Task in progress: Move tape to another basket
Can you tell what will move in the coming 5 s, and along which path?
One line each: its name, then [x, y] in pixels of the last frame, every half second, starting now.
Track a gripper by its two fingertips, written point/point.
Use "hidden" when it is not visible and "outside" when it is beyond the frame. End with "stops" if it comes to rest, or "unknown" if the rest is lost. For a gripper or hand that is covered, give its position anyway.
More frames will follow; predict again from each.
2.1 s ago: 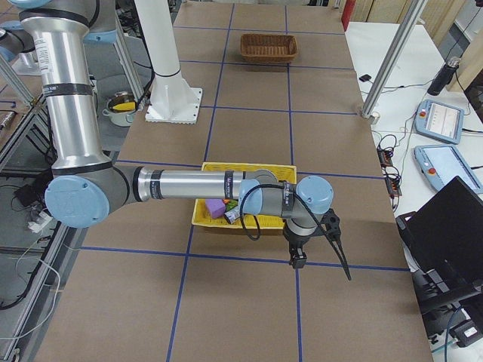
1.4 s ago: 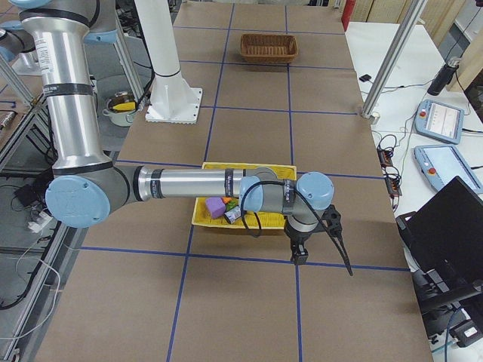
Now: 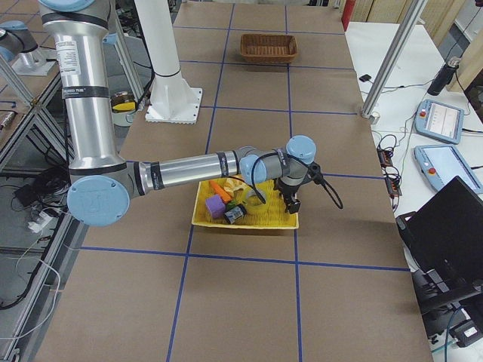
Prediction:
yellow tape roll: [255, 198] [255, 198] [255, 198] hidden hidden hidden hidden hidden [278, 59] [266, 45] [251, 34]
robot's left gripper: outside/[278, 1] outside/[279, 1] outside/[279, 1] outside outside outside outside [300, 3]/[302, 5] [293, 22]/[297, 17] [282, 31]/[289, 21] [270, 34]/[279, 21]
robot's right gripper: [277, 190]/[287, 211] [267, 194]/[277, 213] [260, 196]/[270, 214] [259, 203]/[266, 216] [265, 201]/[268, 206] [275, 182]/[277, 186] [292, 142]/[294, 147] [291, 104]/[291, 108] [280, 78]/[280, 83] [264, 55]/[263, 60] [247, 43]/[247, 48]

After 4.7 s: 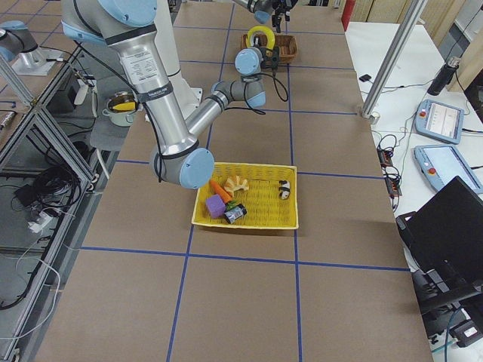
yellow tape roll: [260, 39] [246, 32] [243, 31] [243, 31] [242, 32] [242, 33] [242, 34] [254, 31] [270, 28] [286, 25] [288, 28]
robot's left gripper: [277, 34]/[285, 23] [268, 32]/[277, 18] [257, 29]/[267, 14] [247, 32]/[257, 18] [242, 34]/[252, 20] [244, 32]/[249, 25] [245, 33]/[248, 29] [244, 33]/[247, 30] [260, 32]/[262, 29] [286, 28]/[287, 26] [294, 24]/[294, 24]
robot's right gripper: [257, 49]/[257, 54] [244, 41]/[243, 46] [240, 41]/[240, 46] [240, 41]/[240, 46] [240, 42]/[240, 46] [240, 43]/[240, 47] [240, 38]/[239, 51] [240, 41]/[239, 61] [262, 62]/[263, 84] [297, 90]/[301, 112] [323, 118]/[329, 139]

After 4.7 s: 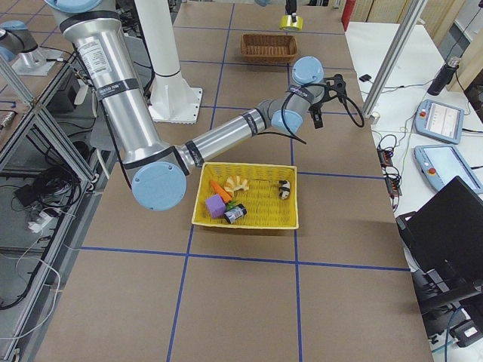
yellow tape roll: [291, 23] [286, 30] [281, 37] [276, 44] [274, 47] stops
robot's left gripper: [291, 26]/[292, 24] [293, 27]/[293, 27] [284, 39]/[285, 41] [276, 49]/[276, 51] [272, 45]/[271, 51] [277, 29]/[275, 38] [282, 9]/[281, 17] [278, 2]/[276, 9] outside/[274, 6] outside/[269, 3] outside/[266, 3]
robot's right gripper: [309, 99]/[314, 121] [323, 125]/[328, 146] [311, 140]/[316, 159] [305, 147]/[310, 166] [302, 150]/[305, 169] [296, 164]/[298, 184] [282, 192]/[288, 215] [268, 219]/[275, 244] [264, 226]/[269, 251] stops

